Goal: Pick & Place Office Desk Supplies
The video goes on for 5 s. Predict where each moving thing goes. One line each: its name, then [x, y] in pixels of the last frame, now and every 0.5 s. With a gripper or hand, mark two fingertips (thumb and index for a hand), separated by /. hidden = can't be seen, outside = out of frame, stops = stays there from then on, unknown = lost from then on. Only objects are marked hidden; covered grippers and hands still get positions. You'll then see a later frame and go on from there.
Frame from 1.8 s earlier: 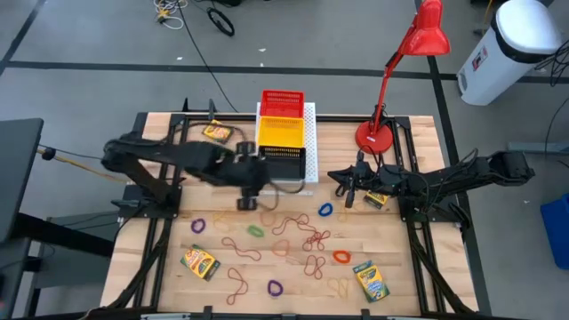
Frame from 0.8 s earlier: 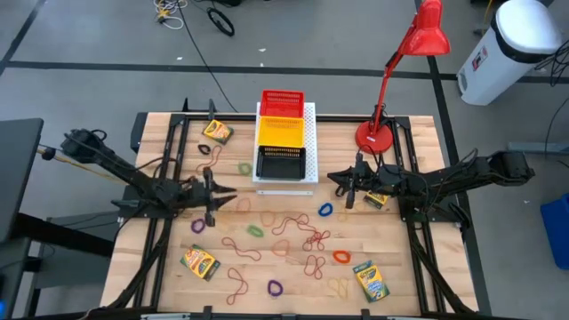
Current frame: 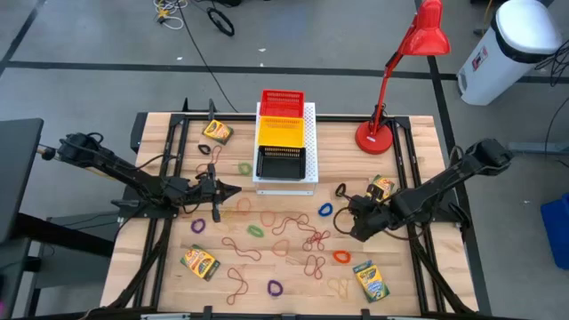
yellow rubber band: [345, 214] hidden hidden hidden hidden hidden hidden hidden hidden [284, 109] [284, 109]
hand on the left: outside outside outside outside outside [241, 23]/[236, 27] [317, 60]/[310, 64] [393, 97]/[384, 102] [462, 146]/[451, 146] outside outside
robot's right gripper: [351, 212]/[353, 209] [348, 208]/[351, 201] [348, 207]/[350, 200] [349, 203]/[349, 203] [351, 187]/[351, 186] [332, 131]/[332, 131] [305, 94]/[305, 94] [289, 98]/[290, 98] [287, 97]/[291, 91] [304, 108]/[304, 107] [326, 160]/[326, 160]

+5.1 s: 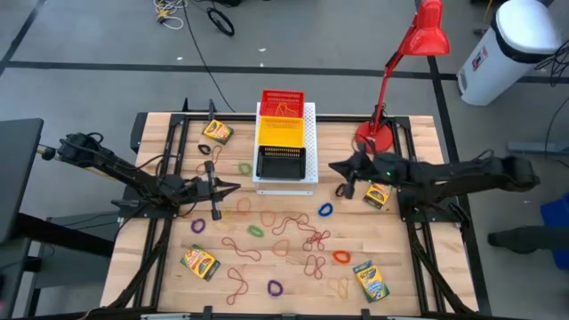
green hair tie: [244, 169] [244, 169] [244, 169] [244, 169] [244, 169] [244, 169] [240, 171] [234, 173] [241, 154] [260, 133] [278, 125]
robot's left gripper: [241, 184]/[241, 186] [241, 187]/[241, 188] [246, 185]/[246, 185] [224, 178]/[224, 179] [228, 158]/[233, 163] [235, 159]/[242, 166] [239, 162]/[245, 169] [234, 167]/[235, 168] [236, 143]/[237, 144] [257, 126]/[258, 127] [282, 123]/[283, 125]
robot's right gripper: [330, 166]/[330, 166] [339, 181]/[339, 181] [342, 190]/[342, 190] stops

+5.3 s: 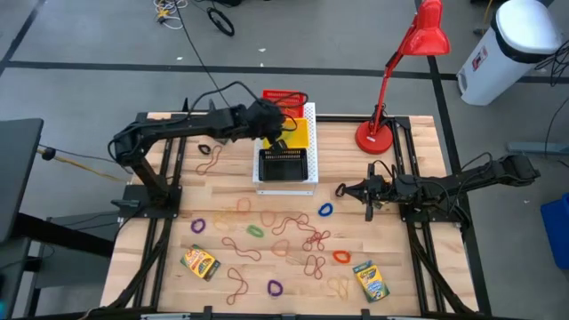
yellow crayon box: [379, 192] [379, 192] [379, 192] [379, 192] [379, 192] [379, 192] [379, 192] [378, 192] [377, 192] [367, 199] [360, 205]
robot's left gripper: [282, 127]/[283, 130] [266, 127]/[268, 135] [253, 163]/[254, 166] [242, 171]/[243, 175] stops
robot's right gripper: [342, 190]/[342, 190] [342, 190]/[342, 190] [342, 190]/[342, 190] [343, 186]/[343, 185] [347, 196]/[347, 195] [366, 210]/[369, 206] [369, 209]/[373, 204] [372, 203]/[373, 202] [372, 196]/[372, 196] [373, 190]/[374, 189] [366, 194]/[366, 193]

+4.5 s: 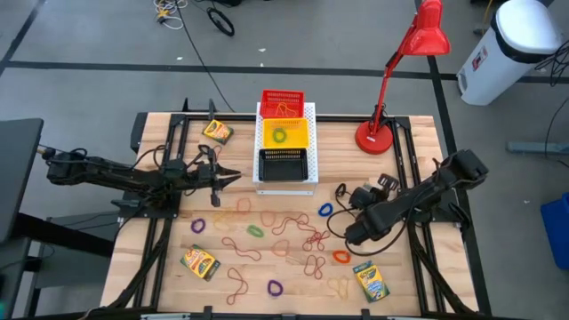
yellow crayon box: [367, 199] [360, 205] [354, 210] [351, 212] [351, 212] [351, 212] hidden hidden hidden [352, 220] [352, 220]
robot's right gripper: [373, 190]/[374, 189] [366, 194]/[366, 193] [356, 200]/[356, 199] [354, 205]/[354, 204] [352, 209]/[354, 199] [350, 207]/[354, 194] [349, 205]/[351, 195] [351, 207]/[350, 202] [342, 218]/[339, 213] stops

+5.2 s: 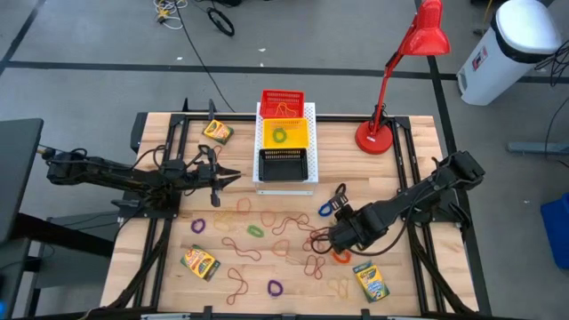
robot's right gripper: [342, 221]/[339, 216] [340, 222]/[336, 212] [331, 223]/[332, 212] [333, 231]/[344, 227] [332, 217]/[347, 218] [336, 218]/[350, 220] [338, 222]/[348, 222] [344, 219]/[346, 218] [346, 215]/[347, 215] [339, 213]/[341, 212] [339, 216]/[348, 213]

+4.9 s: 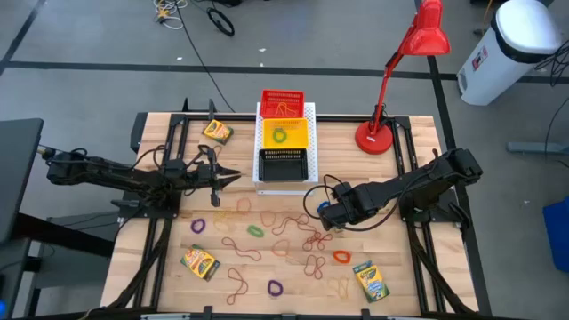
yellow crayon box: [340, 223] [340, 223] [339, 223] [336, 223] [332, 213] [319, 164] [307, 146] [301, 157] [298, 164] stops
hand on the left: outside outside outside outside outside outside outside outside [503, 160]/[508, 168] [469, 82]/[470, 89] outside
robot's right gripper: [339, 216]/[347, 213] [339, 217]/[352, 211] [332, 223]/[346, 218] [332, 227]/[340, 224] [326, 224]/[333, 222] [321, 160]/[328, 160] [305, 144]/[312, 144] [299, 153]/[306, 153] [296, 163]/[303, 163] [297, 162]/[304, 161] [300, 158]/[308, 157]

